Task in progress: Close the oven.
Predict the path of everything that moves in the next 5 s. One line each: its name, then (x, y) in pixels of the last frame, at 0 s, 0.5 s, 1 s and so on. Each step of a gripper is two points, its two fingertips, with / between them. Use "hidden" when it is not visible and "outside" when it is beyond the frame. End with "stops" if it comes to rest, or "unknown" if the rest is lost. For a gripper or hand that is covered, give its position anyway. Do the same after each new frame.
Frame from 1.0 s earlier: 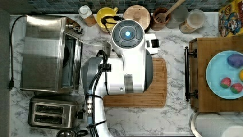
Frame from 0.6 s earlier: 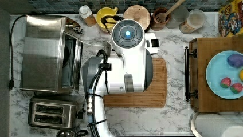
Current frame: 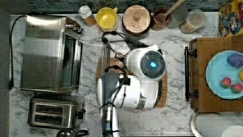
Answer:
glass toaster oven door: (94, 67) (94, 67) (94, 67) (94, 67) (94, 67) (94, 67) (94, 67) (94, 67) (93, 66) (90, 65) (88, 65)
gripper: (129, 60)/(125, 59) (128, 73)/(125, 73) (129, 68)/(127, 67) (120, 71)/(118, 70) (112, 74)/(110, 73) (110, 72)/(108, 72) (110, 71)/(108, 70) (110, 71)/(107, 71) (107, 70)/(104, 70) (100, 68)/(97, 67) (94, 62)/(90, 61)

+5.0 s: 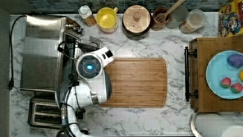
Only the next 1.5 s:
glass toaster oven door: (88, 65) (90, 66) (94, 67) (94, 67)
gripper: (94, 62)/(90, 61) (85, 56)/(82, 56) (78, 54)/(75, 54) (78, 55)/(75, 55)

